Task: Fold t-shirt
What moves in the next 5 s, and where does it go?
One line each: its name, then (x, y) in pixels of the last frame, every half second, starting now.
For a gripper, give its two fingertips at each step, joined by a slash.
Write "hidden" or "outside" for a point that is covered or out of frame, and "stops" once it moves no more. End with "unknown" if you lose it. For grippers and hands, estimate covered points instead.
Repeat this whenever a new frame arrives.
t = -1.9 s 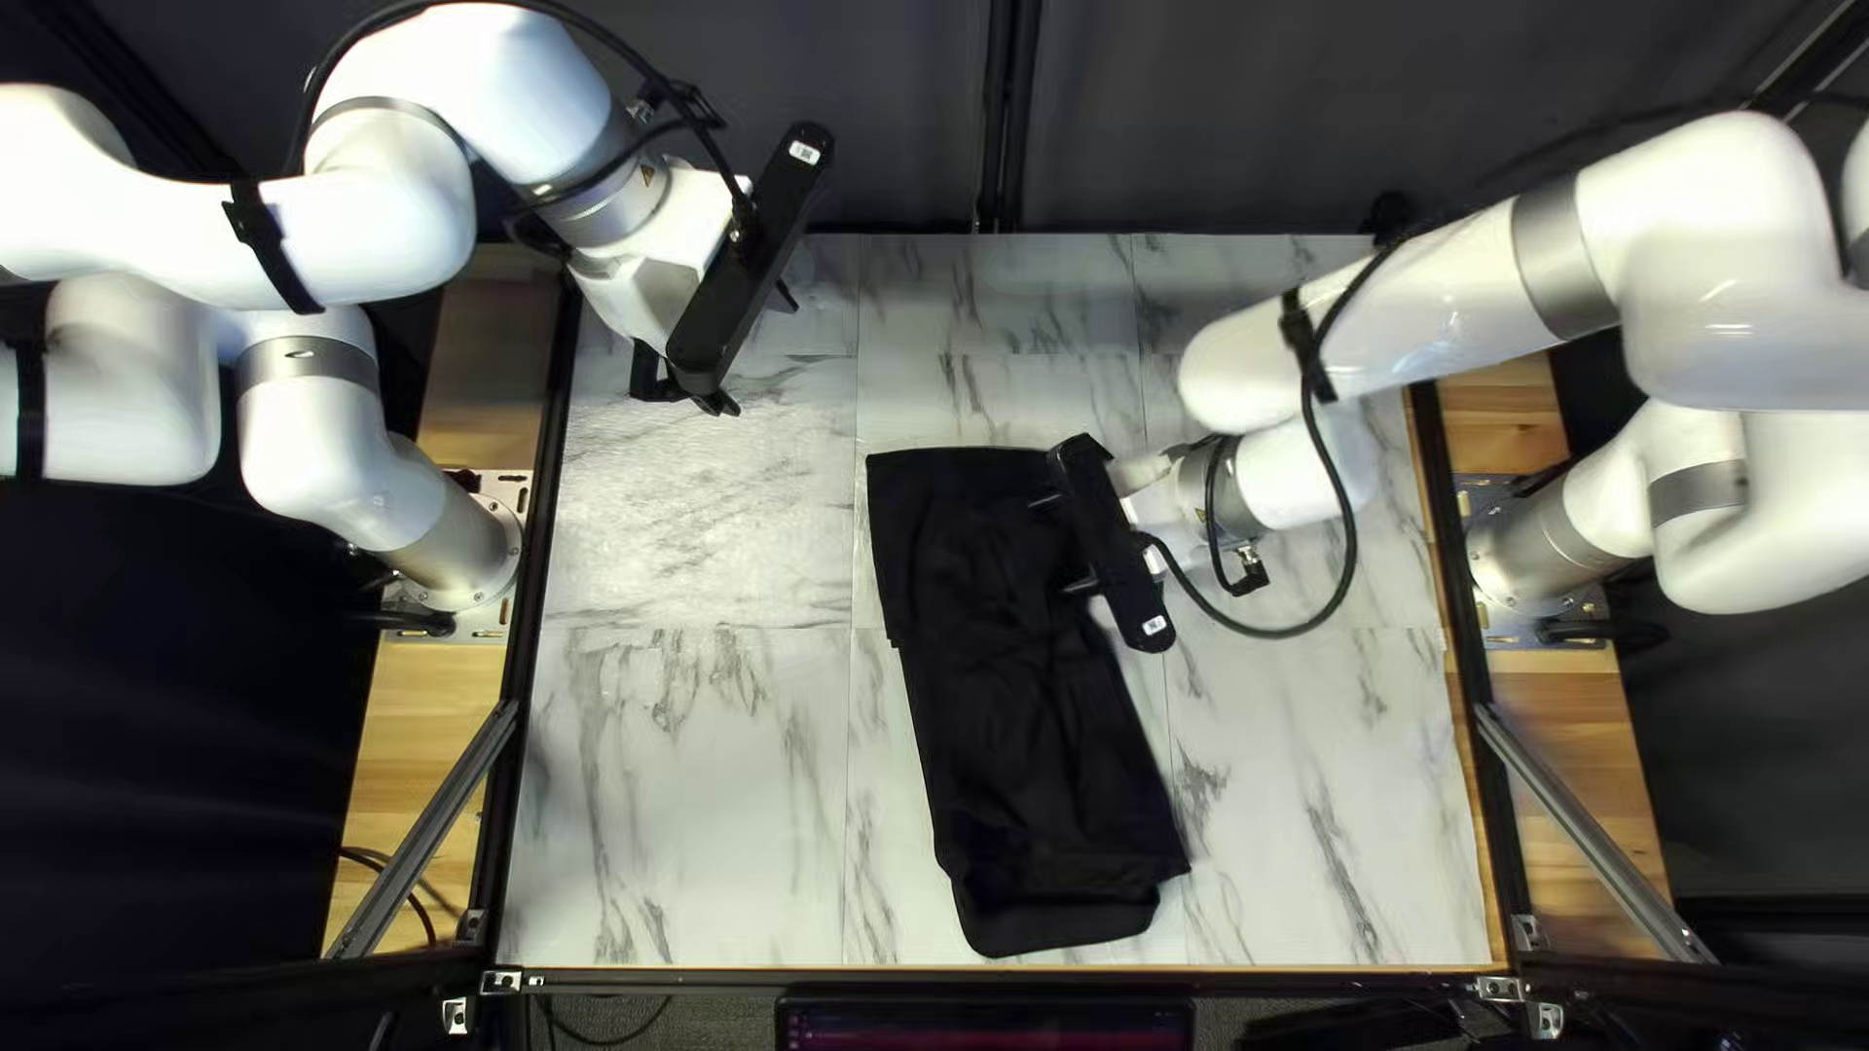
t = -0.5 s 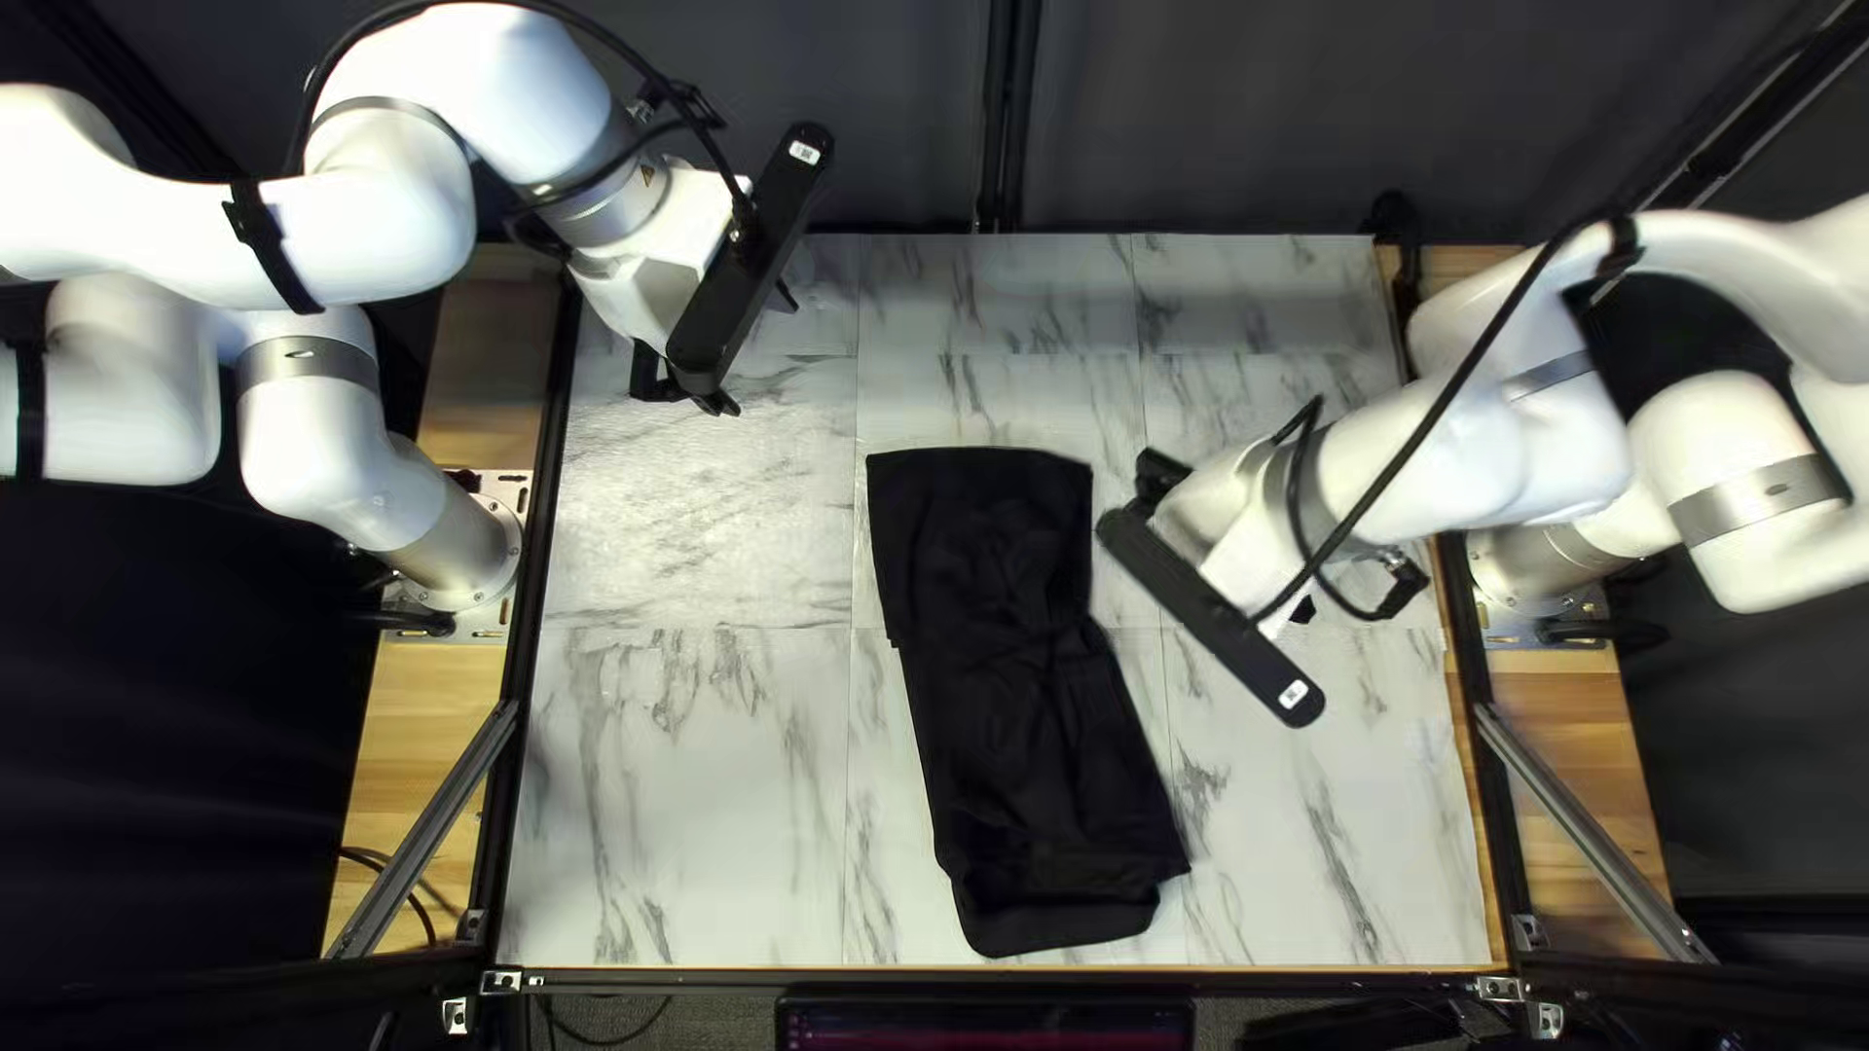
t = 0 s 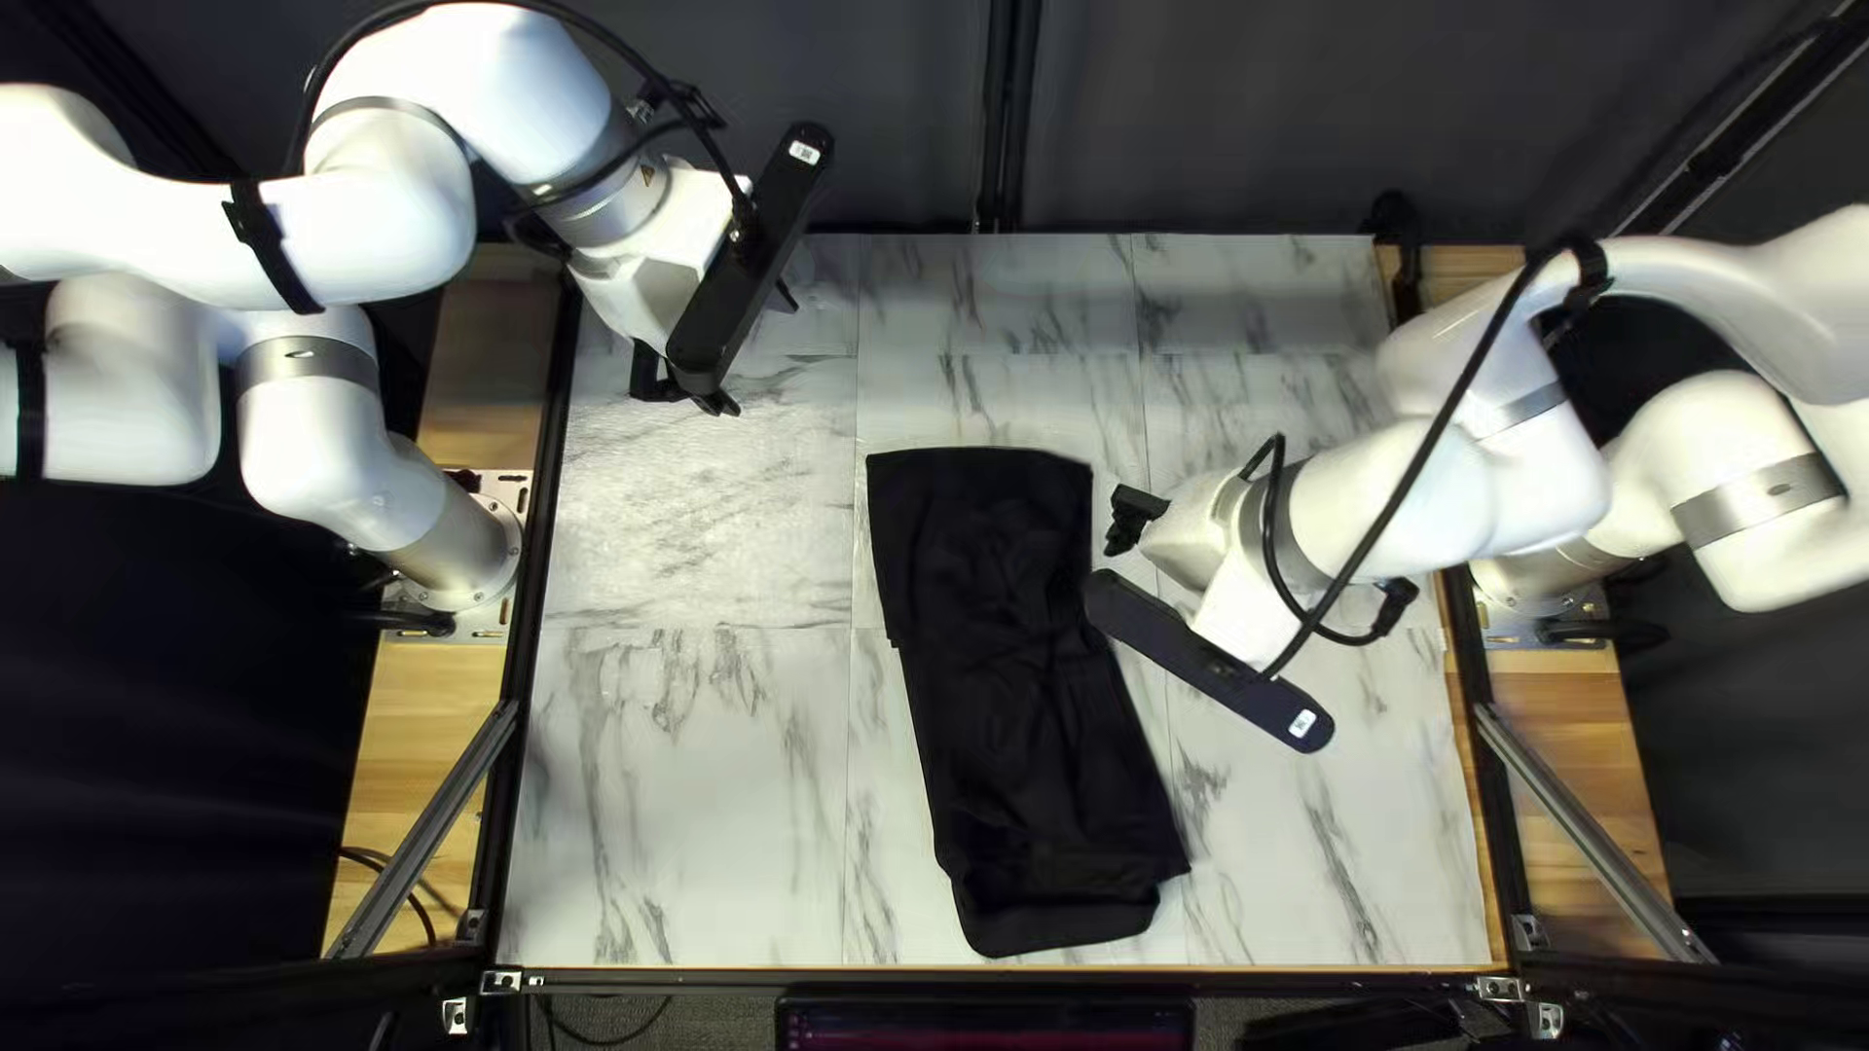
right gripper: (1107, 552)/(1186, 598) (1034, 571)/(1121, 593) (1005, 578)/(1089, 590) (986, 593)/(1069, 591) (968, 609)/(1049, 594) (947, 633)/(1026, 607) (967, 624)/(1002, 612) (988, 609)/(997, 606) (992, 602)/(1018, 595) (980, 612)/(1050, 593) (993, 606)/(1032, 596)

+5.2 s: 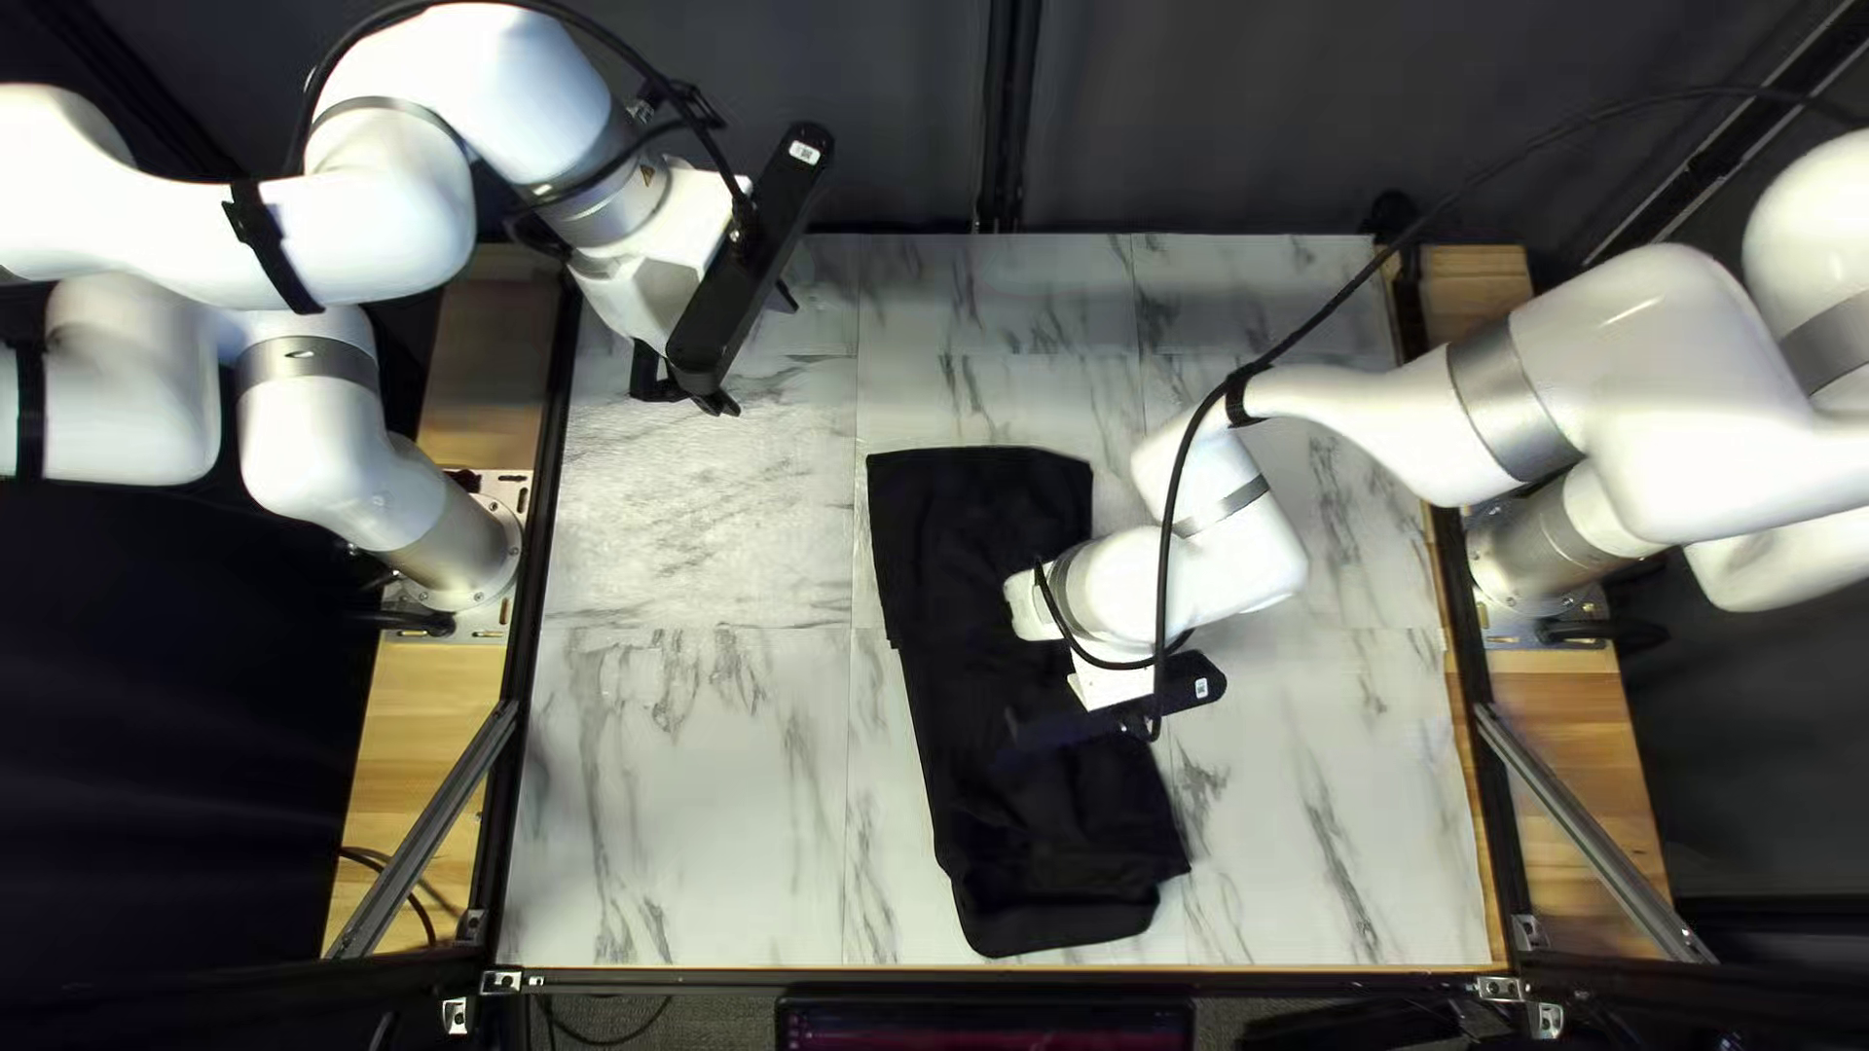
right gripper: (1002, 601)/(1019, 598) (1004, 596)/(1014, 593) (984, 566)/(993, 566) (985, 561)/(994, 563) (986, 556)/(995, 560) (997, 563)/(1006, 569) (1008, 599)/(1024, 607) (943, 603)/(984, 623) (919, 622)/(976, 650) (963, 605)/(985, 616) (973, 598)/(985, 606)

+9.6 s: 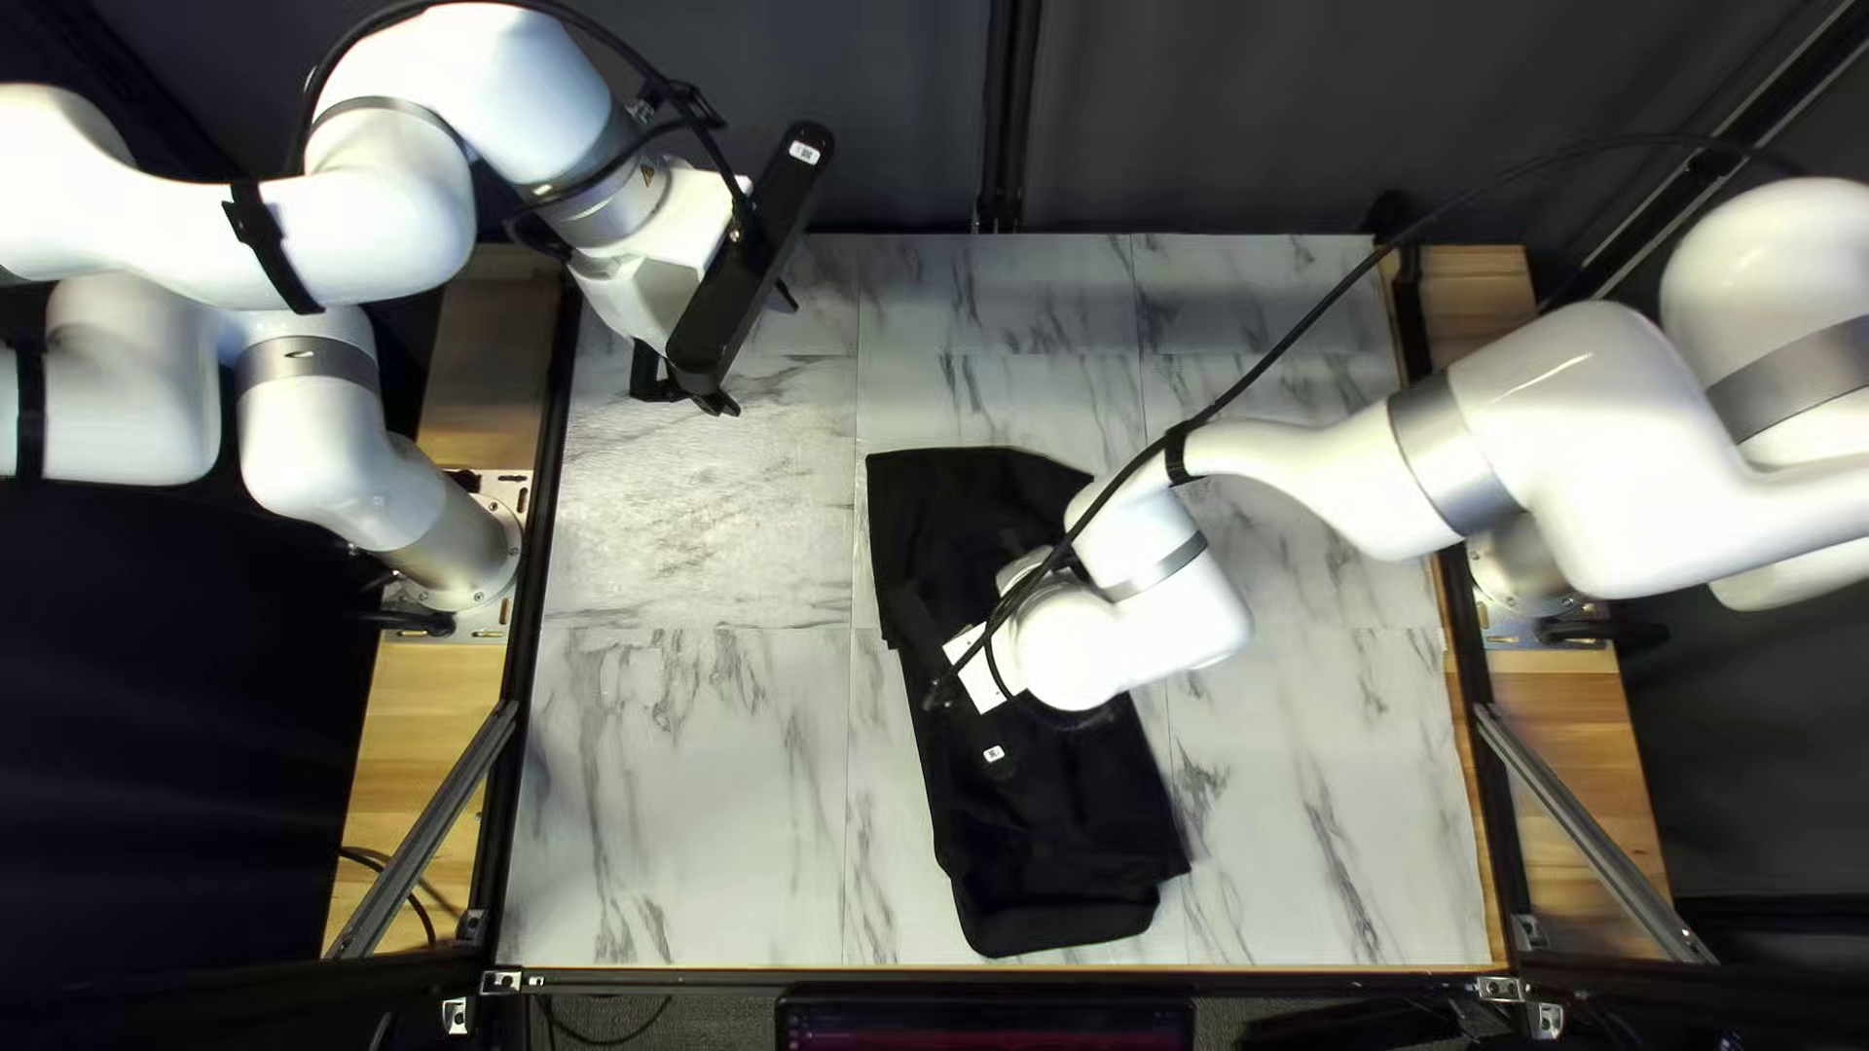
right gripper: (1002, 566)/(1008, 575) (1007, 565)/(1012, 573) (1010, 563)/(1016, 572) (1010, 569)/(1016, 578) (1007, 574)/(1012, 583) (1006, 575)/(1012, 584) (1010, 576)/(1016, 585) (1023, 586)/(1029, 595) (1023, 582)/(1040, 605) stops

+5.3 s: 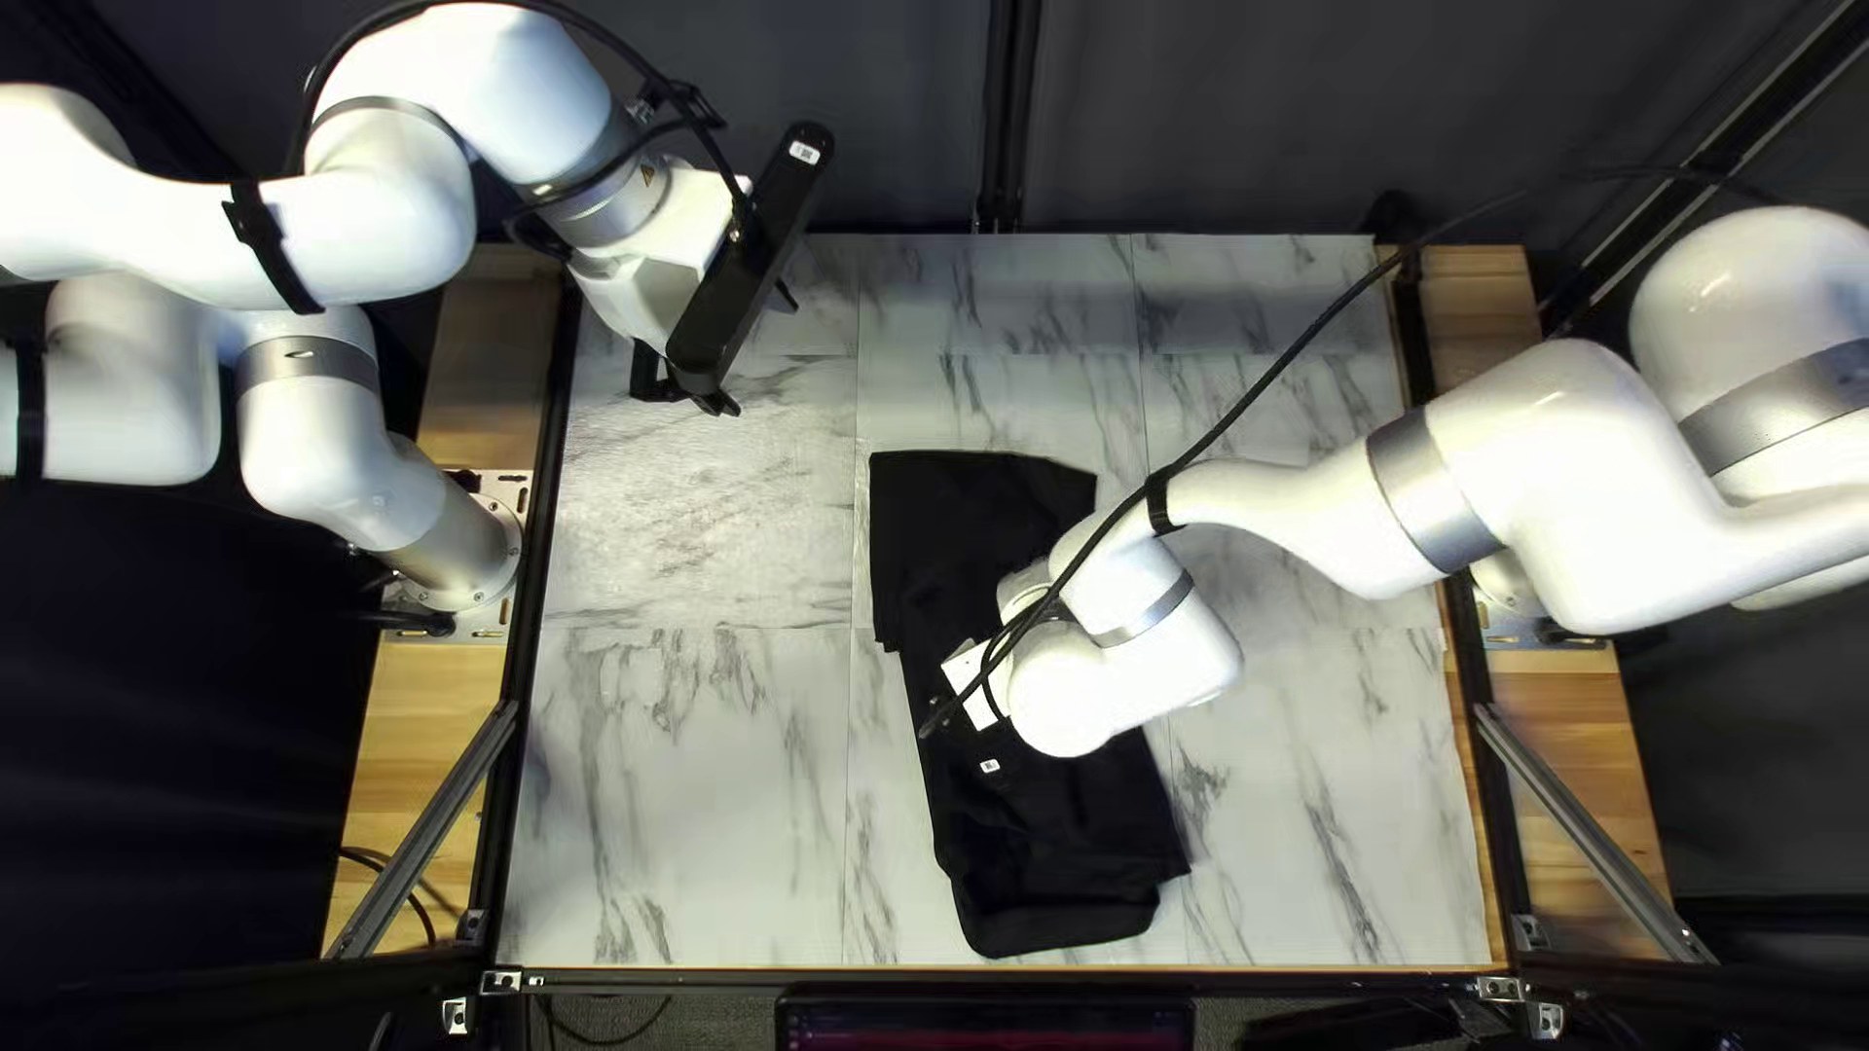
right gripper: (999, 578)/(1019, 607) (1007, 592)/(1014, 602) (1010, 595)/(1016, 604) (1008, 592)/(1013, 601) (1007, 590)/(1013, 598) (1005, 590)/(1011, 598) (1008, 590)/(1013, 598) (1008, 590)/(1013, 598) (1008, 590)/(1013, 598) (991, 579)/(997, 588) (958, 552)/(964, 561)

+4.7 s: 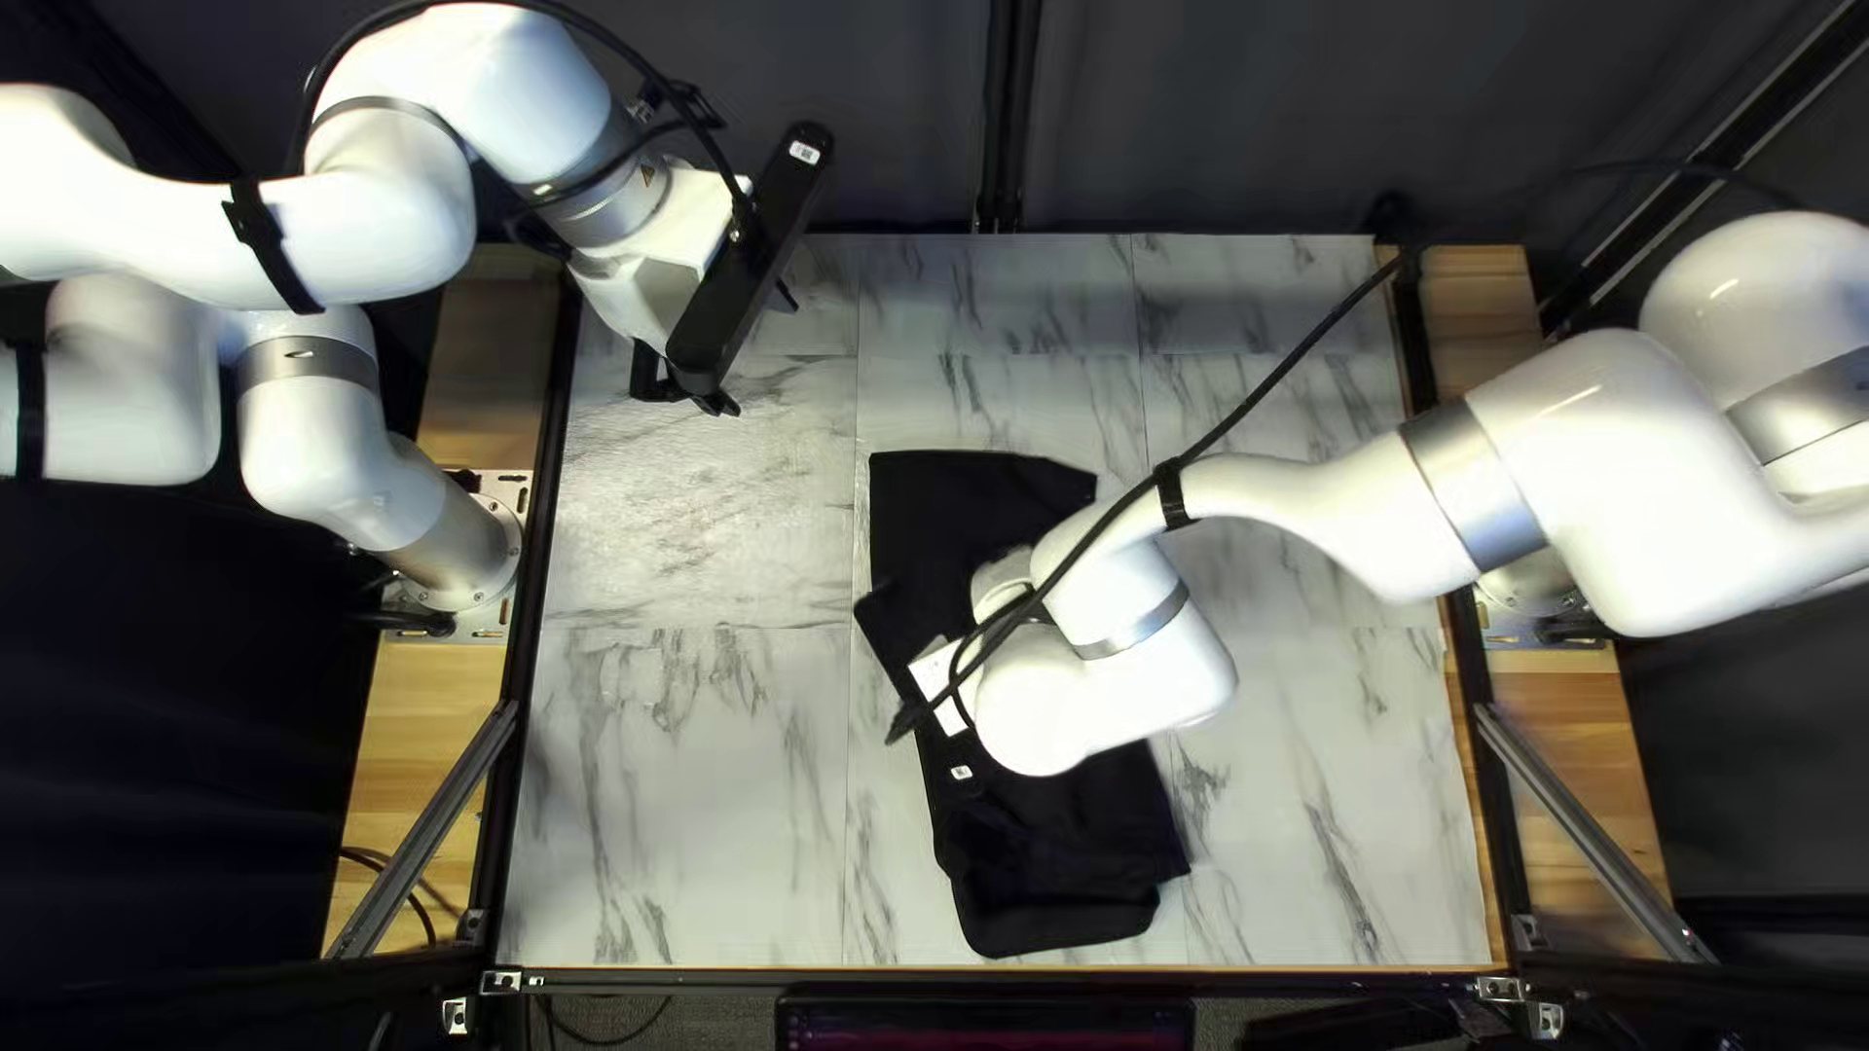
right gripper: (981, 572)/(987, 581) (945, 541)/(951, 550) (1016, 604)/(1022, 613) (1026, 618)/(1032, 626) (1036, 631)/(1042, 640) (1041, 631)/(1054, 651) (1083, 578)/(1127, 648) (1083, 446)/(1127, 522) (1064, 441)/(1109, 513) (1046, 435)/(1092, 504) (1037, 432)/(1083, 499)

